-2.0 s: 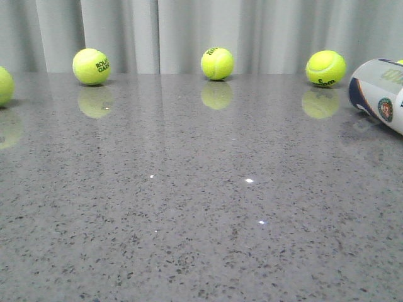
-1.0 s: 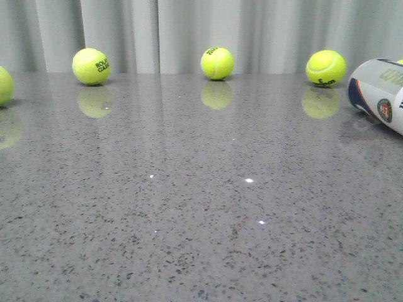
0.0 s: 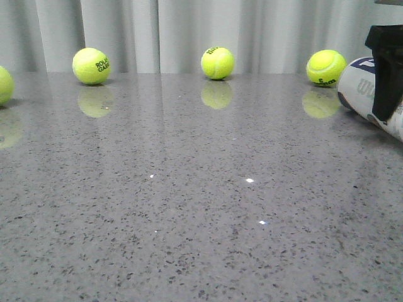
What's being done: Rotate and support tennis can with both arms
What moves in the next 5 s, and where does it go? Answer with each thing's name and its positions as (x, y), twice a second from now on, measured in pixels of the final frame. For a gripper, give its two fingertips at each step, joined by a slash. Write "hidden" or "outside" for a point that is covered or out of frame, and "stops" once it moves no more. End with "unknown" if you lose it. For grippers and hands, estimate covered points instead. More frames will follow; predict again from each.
white Wilson tennis can: (385, 98) (344, 73) (274, 96) (262, 104) (264, 105) (267, 113) (273, 133) (273, 126) (267, 115) (265, 110) (269, 117)
robot's right gripper: outside (389, 122)/outside (293, 154)/(288, 127) (293, 161)/(285, 127) (305, 132)/(295, 99) (350, 64)/(350, 64) (398, 9)/(398, 9) outside outside outside outside

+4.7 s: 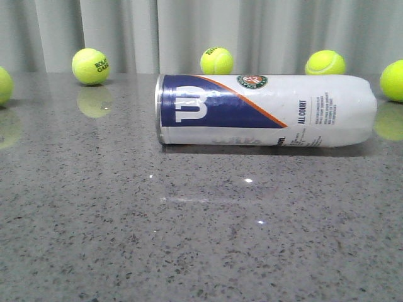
white Wilson tennis can: (266, 111) (270, 121) (273, 127) (265, 108) (249, 73) (170, 27) (126, 38) (136, 45) (136, 43) (139, 36) (134, 37)
robot's left gripper: outside (3, 87)/(43, 48) (149, 116)/(173, 66) (211, 100)/(216, 88) (209, 30)/(210, 27) outside outside outside outside outside outside

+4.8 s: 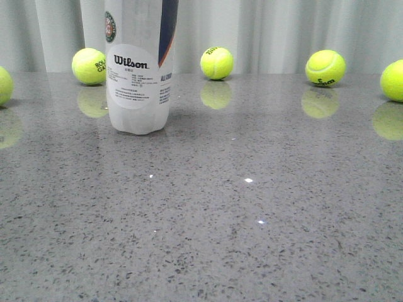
white Wilson tennis can: (142, 36) (123, 37) stops

